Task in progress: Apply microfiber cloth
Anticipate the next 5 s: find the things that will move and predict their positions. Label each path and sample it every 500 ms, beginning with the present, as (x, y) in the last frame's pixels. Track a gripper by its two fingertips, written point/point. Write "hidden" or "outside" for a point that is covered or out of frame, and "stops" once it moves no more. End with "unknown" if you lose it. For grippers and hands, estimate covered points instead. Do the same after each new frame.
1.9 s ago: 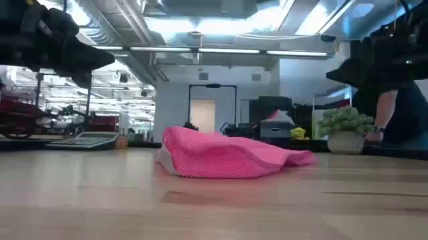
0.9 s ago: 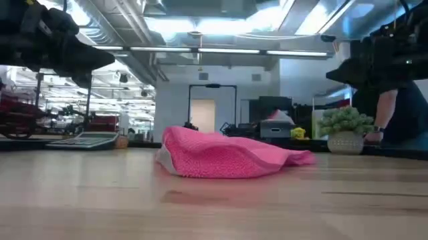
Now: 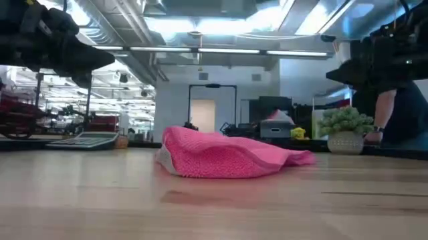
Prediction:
left gripper: (115, 59)/(112, 57) (115, 59)/(112, 57) (115, 59)/(112, 57) (115, 59)/(112, 57) (115, 59)/(112, 57) (116, 57)/(113, 55) (116, 51)/(114, 49) stops
right gripper: (326, 76)/(328, 74) (326, 76)/(328, 74) (326, 76)/(328, 74) (326, 74)/(328, 72) (325, 65)/(327, 63) (310, 56)/(313, 54) (265, 71)/(269, 71) (242, 99)/(253, 101) (237, 141)/(253, 142) (239, 148)/(257, 149) (239, 148)/(257, 149)

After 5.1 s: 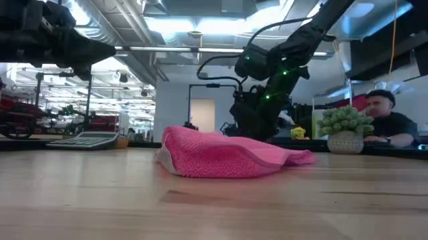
left gripper: (116, 51)/(114, 49) (117, 52)/(114, 50) (117, 55)/(114, 53) (117, 56)/(114, 54) (117, 55)/(114, 53) (117, 54)/(114, 52) (117, 52)/(114, 50) (118, 55)/(115, 53) (122, 76)/(119, 74) (140, 97)/(137, 95) (180, 120)/(176, 119)
right gripper: (239, 148)/(257, 149) (243, 148)/(261, 149) (252, 148)/(272, 148) (255, 148)/(276, 148) (255, 148)/(276, 148) (262, 146)/(280, 146) (268, 144)/(284, 144) (271, 143)/(287, 143) (262, 145)/(284, 146) (256, 147)/(282, 147) (253, 146)/(281, 148)

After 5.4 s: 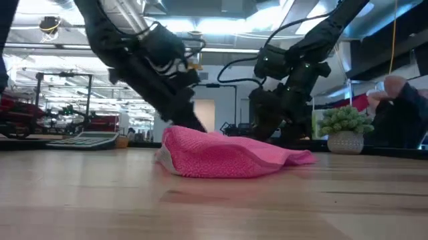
pink microfiber cloth: (229, 155) (231, 154) (236, 155) stops
black smartphone: hidden hidden hidden hidden hidden (270, 135) (271, 136) (270, 100) (277, 27) (278, 5) (271, 2)
left gripper: (211, 139)/(208, 137) (229, 148)/(225, 146) (240, 149)/(236, 147) (240, 149)/(236, 147) (244, 148)/(240, 146) (244, 147)/(240, 145) (238, 147)/(234, 145) (236, 86)/(233, 84) (240, 35)/(236, 32) (253, 27)/(253, 15) (273, 12)/(269, 3)
right gripper: (251, 146)/(281, 148) (251, 146)/(281, 148) (248, 144)/(279, 148) (246, 140)/(278, 146) (243, 130)/(278, 140) (244, 128)/(277, 138) (252, 137)/(275, 143) (263, 102)/(285, 114) (271, 27)/(285, 36) (273, 20)/(273, 10) (262, 16)/(263, 5)

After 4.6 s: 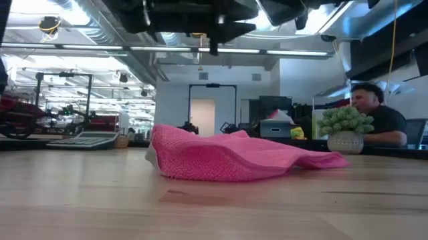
black smartphone: (278, 4) (269, 1) (266, 1) (267, 5) (270, 12) (281, 8) (310, 13) (348, 24) (377, 28) (362, 26) (318, 6)
left gripper: (256, 27)/(257, 13) (278, 8)/(272, 0) (279, 8)/(274, 0) (279, 18)/(276, 11) (287, 29)/(283, 24) (303, 17)/(299, 12) (334, 20)/(329, 14) (368, 33)/(362, 26) (394, 37)/(387, 30) (379, 34)/(373, 28) (335, 6)/(329, 1)
right gripper: (273, 23)/(270, 8) (259, 15)/(261, 4) (255, 12)/(258, 3) (269, 13)/(284, 3) outside outside outside outside outside outside outside

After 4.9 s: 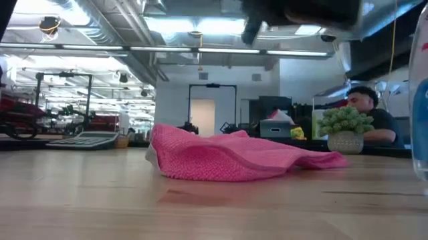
black smartphone: (322, 7) (302, 2) (294, 0) stops
glass cleaner spray bottle: (423, 99) (419, 98) (412, 96) (407, 96) (407, 96) (407, 96) (407, 96) (407, 96) (407, 96) (406, 96) (400, 95)
left gripper: (340, 7)/(334, 1) (314, 2)/(309, 0) (304, 0)/(299, 0) (305, 1)/(299, 0) stops

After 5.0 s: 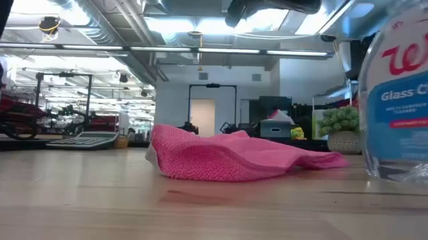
black smartphone: (296, 2) (298, 1) (302, 7) (323, 9) (354, 20) (357, 21) (356, 23) (322, 11) (299, 2) hidden hidden
glass cleaner spray bottle: (400, 95) (387, 92) (388, 93) (389, 93) (389, 93) (398, 87) (396, 87) (377, 93) (377, 93) (383, 92) (384, 92)
left gripper: (307, 3)/(302, 0) (309, 1)/(304, 0) (316, 8)/(311, 3) (342, 16)/(337, 11) (372, 28)/(366, 23) (374, 29)/(369, 23) (373, 31)/(368, 25) (338, 13)/(332, 8) (311, 2)/(306, 0) outside outside

